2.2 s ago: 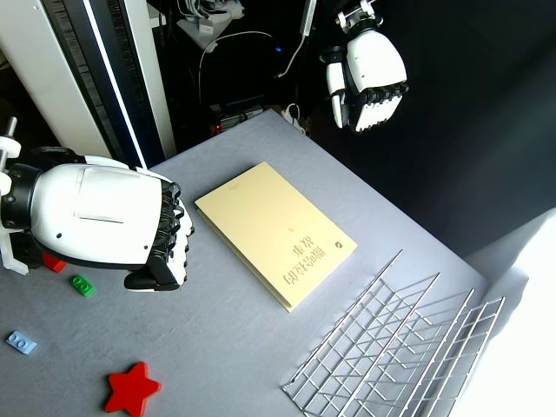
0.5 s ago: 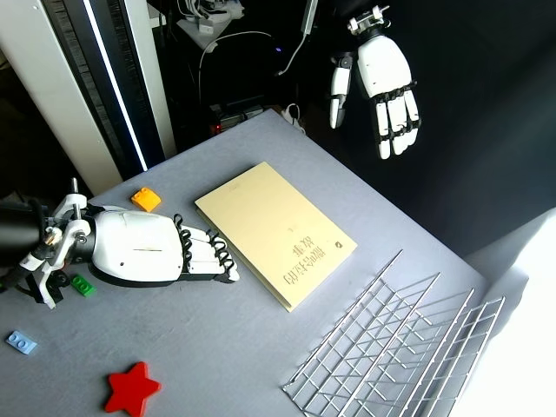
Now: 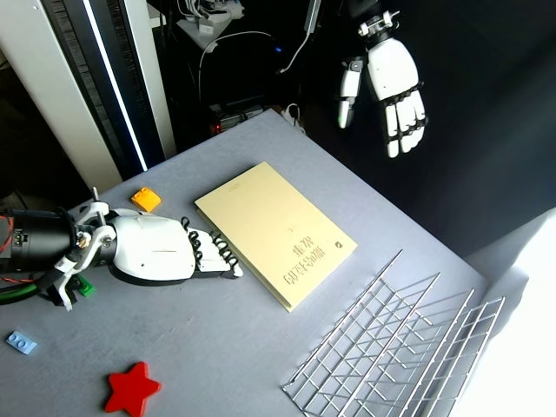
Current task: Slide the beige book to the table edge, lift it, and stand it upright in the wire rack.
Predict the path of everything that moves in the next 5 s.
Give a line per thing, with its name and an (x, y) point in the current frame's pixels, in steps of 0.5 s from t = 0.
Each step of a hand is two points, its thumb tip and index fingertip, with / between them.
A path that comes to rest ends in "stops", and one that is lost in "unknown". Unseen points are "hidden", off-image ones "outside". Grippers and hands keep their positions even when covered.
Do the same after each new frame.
beige book: (275, 235) (280, 232) (293, 224) (308, 214) (317, 206) (324, 201) (333, 196) (335, 195) (336, 194) (339, 192) (342, 190)
left robot hand: (177, 226)/(224, 246) (196, 228)/(237, 248) (216, 219)/(253, 240) (236, 207)/(270, 227) (249, 195)/(281, 215) (257, 187)/(289, 208) (267, 181)/(298, 202) (275, 185)/(305, 206) (282, 190)/(311, 211) (286, 186)/(314, 207) (289, 183)/(316, 204)
right robot hand: (342, 127)/(393, 156) (343, 125)/(390, 157) (335, 121)/(375, 159) (329, 123)/(370, 163) (326, 127)/(367, 169) (345, 128)/(390, 166) (354, 129)/(399, 165) (356, 131)/(403, 165) (359, 132)/(407, 166) stops

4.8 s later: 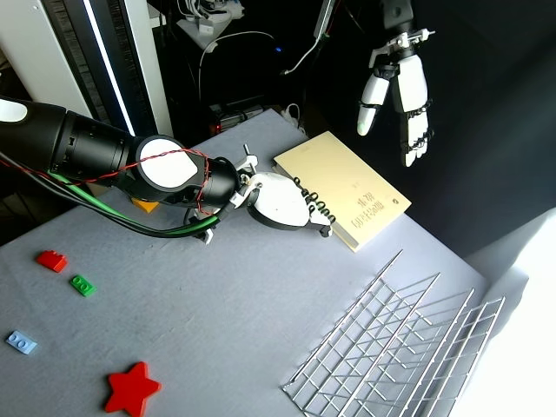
left robot hand: (289, 184)/(316, 205) (288, 182)/(316, 203) (289, 180)/(316, 200) (291, 177)/(317, 197) (293, 175)/(318, 195) (296, 173)/(322, 193) (298, 173)/(323, 192) (281, 178)/(311, 197) (237, 189)/(279, 210) (188, 189)/(244, 213) (156, 178)/(220, 206)
right robot hand: (361, 134)/(408, 165) (364, 134)/(409, 164) (364, 134)/(407, 163) (362, 135)/(405, 163) (363, 136)/(404, 163) (368, 136)/(408, 163) (370, 138)/(407, 163) (370, 140)/(408, 165) (366, 142)/(411, 167) (365, 146)/(415, 171) (369, 153)/(417, 177)

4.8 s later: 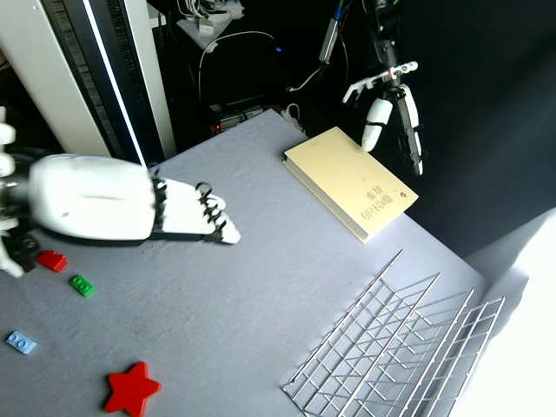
beige book: (350, 184) (350, 184) (350, 184) (350, 184) (350, 184) (350, 185) (349, 185) (350, 184) (359, 184) (378, 185) (398, 186)
right robot hand: (367, 149)/(417, 174) (373, 158)/(417, 182) (371, 166)/(413, 189) (369, 171)/(409, 196) (366, 176)/(406, 202) (366, 179)/(405, 205) (366, 181)/(399, 203) (367, 180)/(388, 195) (375, 178)/(392, 190) (393, 175)/(411, 189) (410, 171)/(430, 187)

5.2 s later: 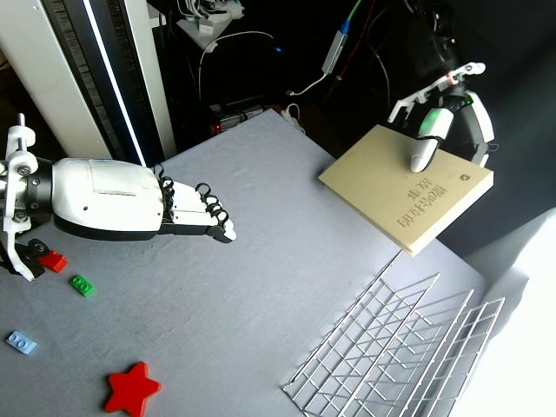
beige book: (406, 187) (447, 182) (488, 177) (526, 191) (515, 210) (511, 215) (505, 215) (504, 215) (498, 216) (491, 219) (484, 220)
right robot hand: (417, 169)/(437, 186) (448, 159)/(473, 177) (480, 148)/(508, 168) (529, 142)/(554, 163) (522, 157)/(554, 176) (521, 161)/(554, 180) (512, 161)/(550, 181) (511, 160)/(549, 180) (494, 164)/(537, 184) (481, 166)/(528, 188) (471, 169)/(521, 192)

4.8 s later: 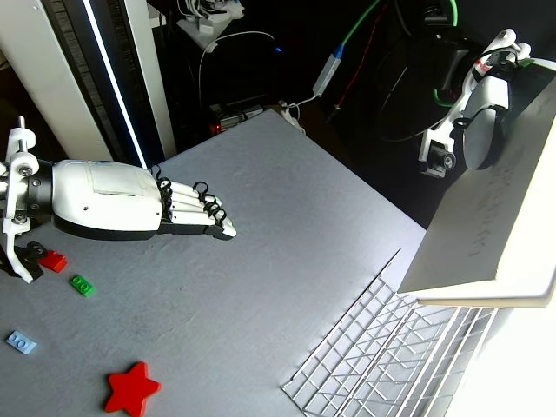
beige book: (486, 221) (480, 219) (479, 211) (478, 202) (469, 196) (463, 199) (469, 209) (461, 215) (453, 227) (452, 244) (446, 253)
left robot hand: (156, 179)/(217, 203) (157, 179)/(218, 202) (157, 179)/(218, 202) (157, 179)/(218, 202) (158, 178)/(218, 202) (158, 178)/(218, 202) (136, 191)/(203, 218) (111, 208)/(184, 250) (106, 217)/(179, 270) (111, 221)/(180, 280) (113, 222)/(181, 282)
right robot hand: (475, 167)/(524, 190) (464, 171)/(516, 195) (465, 159)/(518, 188) (467, 148)/(520, 181) (450, 155)/(509, 189) (440, 165)/(504, 199) (447, 170)/(512, 206) (434, 179)/(500, 216) (421, 193)/(489, 231) (418, 208)/(487, 244) (411, 214)/(480, 250)

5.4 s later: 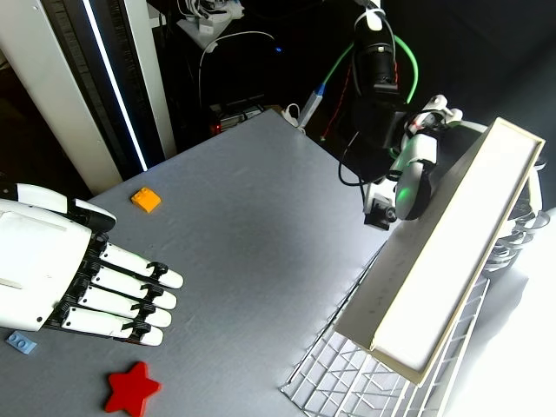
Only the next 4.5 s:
beige book: (440, 258) (447, 260) (454, 261) (459, 263) (450, 263) (440, 266) (428, 272) (419, 276) (399, 279) (399, 279)
left robot hand: (115, 222)/(182, 281) (116, 221)/(183, 281) (117, 220)/(185, 280) (118, 219)/(186, 279) (119, 219)/(187, 278) stops
right robot hand: (406, 217)/(474, 254) (415, 218)/(477, 252) (424, 218)/(481, 249) (430, 220)/(482, 248) (425, 224)/(476, 252) (418, 228)/(470, 255) (408, 236)/(460, 260) (403, 235)/(461, 265) (410, 209)/(506, 273) (426, 187)/(539, 263)

